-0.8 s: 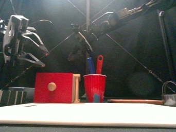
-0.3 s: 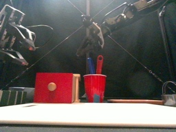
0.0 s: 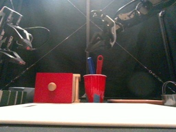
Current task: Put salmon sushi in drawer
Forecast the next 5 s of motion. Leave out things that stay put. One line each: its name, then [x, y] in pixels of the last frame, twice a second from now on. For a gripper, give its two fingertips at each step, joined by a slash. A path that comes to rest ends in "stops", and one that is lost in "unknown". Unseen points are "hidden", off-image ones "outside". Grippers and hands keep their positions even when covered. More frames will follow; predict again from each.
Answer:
left gripper: [30, 49]/[24, 63] [45, 12]/[44, 27] [46, 17]/[44, 31] [50, 16]/[46, 29] [63, 0]/[60, 11] [70, 0]/[68, 2] [63, 17]/[61, 30] [40, 35]/[36, 43] [16, 54]/[12, 55] outside outside
right gripper: [86, 52]/[88, 52] [97, 55]/[98, 55] [97, 57]/[98, 57] [97, 59]/[98, 59] [95, 61]/[96, 62] [94, 63]/[96, 63] [94, 65]/[95, 66] [93, 66]/[95, 66] [92, 66]/[94, 66] [90, 65]/[92, 65] [90, 64]/[91, 64]

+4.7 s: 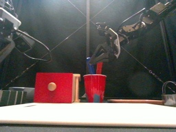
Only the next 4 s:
salmon sushi toy: hidden hidden hidden hidden [46, 60] [54, 61] [53, 64] hidden hidden
left gripper: outside outside outside outside [57, 58]/[44, 56] [62, 58]/[54, 58] [60, 63]/[56, 61] [61, 67]/[57, 67] [62, 71]/[57, 72]

